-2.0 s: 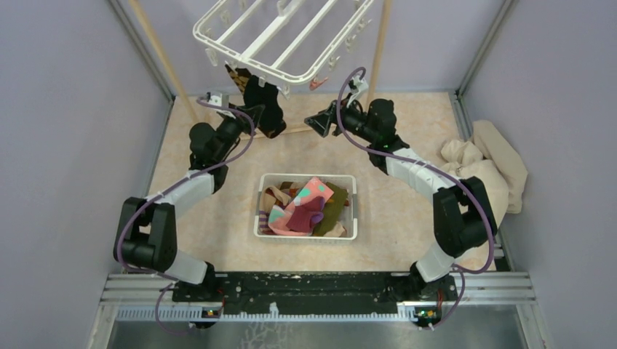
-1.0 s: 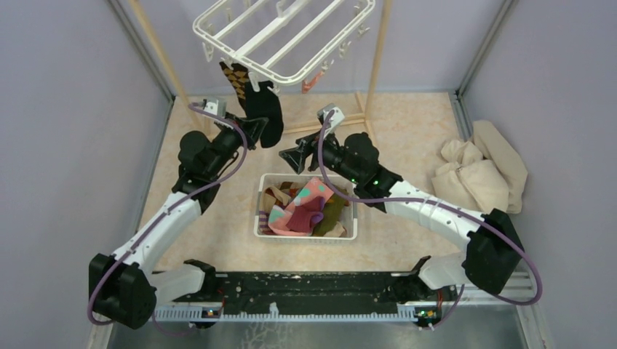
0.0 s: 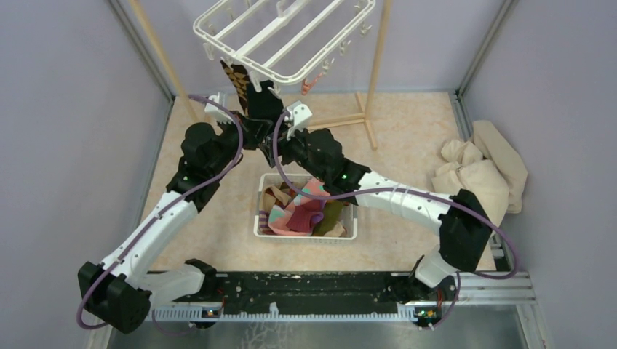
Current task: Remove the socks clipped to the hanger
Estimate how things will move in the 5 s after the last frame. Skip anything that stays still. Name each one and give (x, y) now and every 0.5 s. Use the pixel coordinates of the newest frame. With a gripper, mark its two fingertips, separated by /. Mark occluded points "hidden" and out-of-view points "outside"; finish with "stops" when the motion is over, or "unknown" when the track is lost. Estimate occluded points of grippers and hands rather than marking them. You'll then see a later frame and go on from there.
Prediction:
black sock: (264, 114) (262, 113) (267, 111) (274, 110) (281, 108) (289, 107) (288, 110) (283, 114) stops
brown argyle sock: (239, 94) (230, 98) (234, 99) (240, 99) (244, 100) (242, 103) (241, 104) (243, 104) (246, 103) (239, 109) (245, 106)
robot's left gripper: (271, 121)/(271, 121) (271, 121)/(271, 121) (269, 121)/(272, 121) (257, 119)/(274, 119) (232, 105)/(253, 103) (243, 91)/(261, 95) (243, 88)/(257, 93) (248, 85)/(258, 91) (250, 81)/(258, 88) (251, 72)/(258, 80) (255, 69)/(262, 76)
robot's right gripper: (259, 144)/(277, 132) (264, 136)/(285, 125) (273, 128)/(274, 127) (290, 125)/(290, 125) (295, 119)/(295, 119) (306, 112)/(306, 112) (301, 120)/(301, 120) (290, 132)/(290, 132) stops

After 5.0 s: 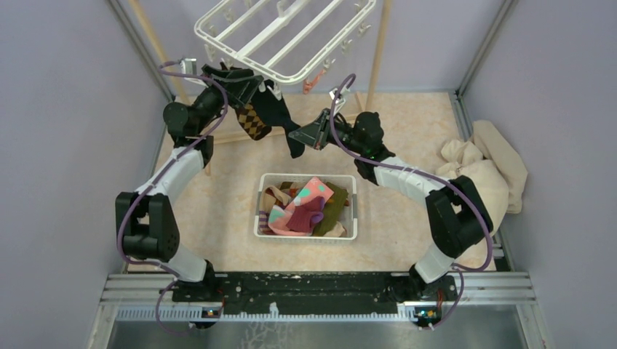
black sock: (279, 116) (279, 116) (278, 116) (287, 128) (301, 158) (305, 183) (313, 196) (316, 199) (316, 203) (316, 206) (317, 209)
brown argyle sock: (246, 106) (243, 108) (242, 109) (242, 108) (244, 107) (240, 109) (234, 111) (238, 116) (245, 119) stops
white clip hanger: (284, 24) (284, 24) (284, 24) (284, 23) (284, 23) (280, 24) (272, 24) (269, 22) (270, 19) stops
robot's left gripper: (255, 69)/(262, 76) (259, 67)/(265, 74) (259, 64)/(264, 69) (261, 65)/(263, 67) (263, 67)/(264, 68) (254, 69)/(256, 70) (248, 69)/(251, 70) (252, 69)/(255, 70) (262, 72)/(266, 72) (265, 73)/(269, 72) (269, 74)/(273, 73)
robot's right gripper: (289, 133)/(289, 133) (289, 134)/(289, 134) (289, 134)/(289, 134) (289, 134)/(289, 134) (292, 143)/(292, 143) (298, 182)/(298, 182) (309, 199)/(309, 199) (316, 206)/(316, 206) (319, 212)/(319, 211) (316, 214)/(324, 209) (320, 204)/(334, 195)

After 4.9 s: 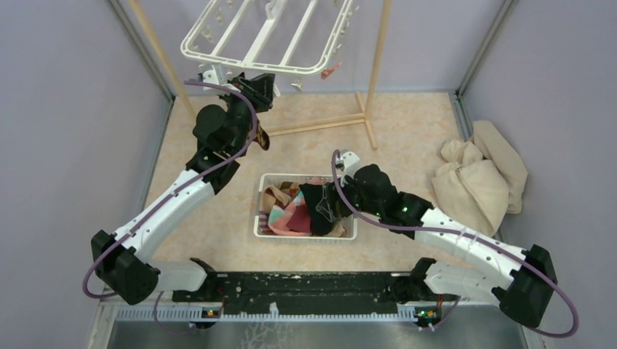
brown argyle sock: (251, 118) (241, 116) (240, 116) (247, 116) (253, 118) (258, 123) (252, 117) (245, 116) (232, 107) (222, 97) (232, 91)
white clip hanger: (271, 16) (271, 16) (271, 15) (270, 13) (270, 11) (270, 10) (268, 13) (272, 16) (272, 23) (274, 31) (276, 30)
robot's left gripper: (269, 74)/(273, 73) (272, 75)/(276, 74) (276, 72)/(281, 71) (281, 71)/(294, 68) (295, 70)/(317, 73) (295, 77)/(322, 86) (262, 96)/(293, 104) (220, 131)/(250, 126) (204, 147)/(227, 136) (213, 131)/(231, 122) (226, 107)/(236, 104)
robot's right gripper: (317, 206)/(332, 196) (320, 197)/(324, 195) (308, 201)/(311, 200) (301, 219)/(303, 218) (299, 222)/(306, 218) (303, 214)/(316, 206) (306, 214)/(319, 206) (305, 214)/(319, 206) (304, 215)/(317, 206) (303, 218)/(317, 209) (297, 195)/(311, 188)

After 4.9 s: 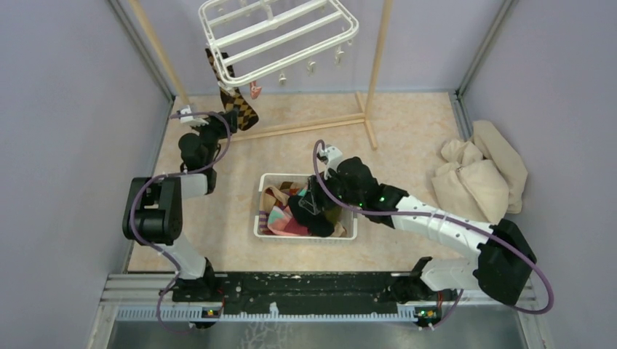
brown argyle sock: (232, 93) (229, 83) (237, 86) (232, 81) (236, 90) (226, 91) (230, 107) (237, 108) (281, 122) (285, 117) (295, 119)
white clip hanger: (277, 32) (274, 24) (273, 25) (273, 24) (276, 26) (275, 28) (273, 24) (275, 15) (275, 14) (273, 18) (272, 21)
robot's left gripper: (223, 112)/(236, 108) (233, 97)/(238, 97) (219, 93)/(237, 95) (214, 73)/(234, 77) (215, 71)/(235, 78) (225, 67)/(245, 78) (265, 68)/(286, 82) (299, 63)/(319, 78) (325, 64)/(349, 86) (286, 100)/(314, 119) (248, 128)/(278, 132)
robot's right gripper: (300, 201)/(313, 194) (301, 191)/(314, 183) (306, 200)/(318, 193) (309, 204)/(321, 197) (309, 206)/(321, 199) (308, 207)/(319, 199) (309, 210)/(321, 203) stops

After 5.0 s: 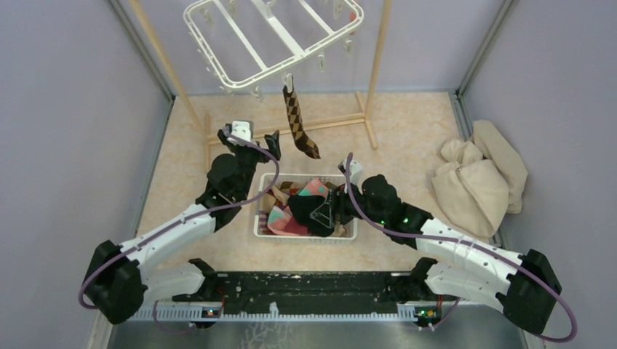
brown argyle sock: (298, 121) (294, 125) (286, 122) (275, 120) (264, 118) (264, 116) (264, 115) (265, 114) (267, 118) (265, 123) (262, 121)
white clip hanger: (273, 21) (267, 15) (272, 16) (271, 14) stops
robot's left gripper: (248, 127)/(277, 131) (278, 113)/(303, 122) (276, 111)/(301, 122) (268, 111)/(286, 117) (275, 109)/(275, 109) (276, 99)/(276, 99) (280, 105)/(280, 105) (280, 108)/(280, 108) (280, 110)/(282, 111) (261, 108)/(285, 116) (236, 108)/(263, 115)
robot's right gripper: (311, 214)/(323, 207) (313, 214)/(325, 207) (313, 215)/(326, 207) (314, 215)/(326, 207) (312, 211)/(325, 204) (294, 181)/(308, 172) (275, 155)/(290, 144) (260, 141)/(273, 127) (259, 143)/(261, 140) stops

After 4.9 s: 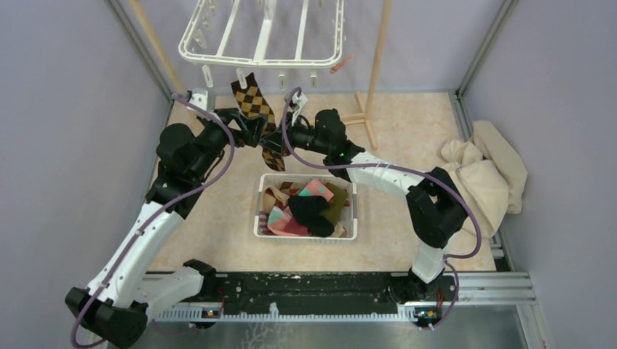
brown argyle sock: (261, 121) (265, 120) (270, 121) (274, 125) (278, 128) (280, 127) (280, 127) (281, 128) stops
robot's left gripper: (239, 109)/(265, 115) (227, 109)/(254, 113) (224, 108)/(247, 113) (233, 109)/(253, 116) (230, 108)/(251, 119) (229, 109)/(250, 120) (231, 111)/(251, 122) (233, 116)/(252, 127) (236, 122)/(255, 132) (242, 114)/(258, 124) (248, 99)/(263, 108)
robot's right gripper: (259, 140)/(259, 140) (262, 132)/(262, 132) (264, 132)/(264, 132) (269, 132)/(269, 132) (273, 143)/(273, 143) (275, 141)/(275, 141) (276, 141)/(276, 141) (277, 142)/(277, 142) (278, 143)/(278, 142) stops

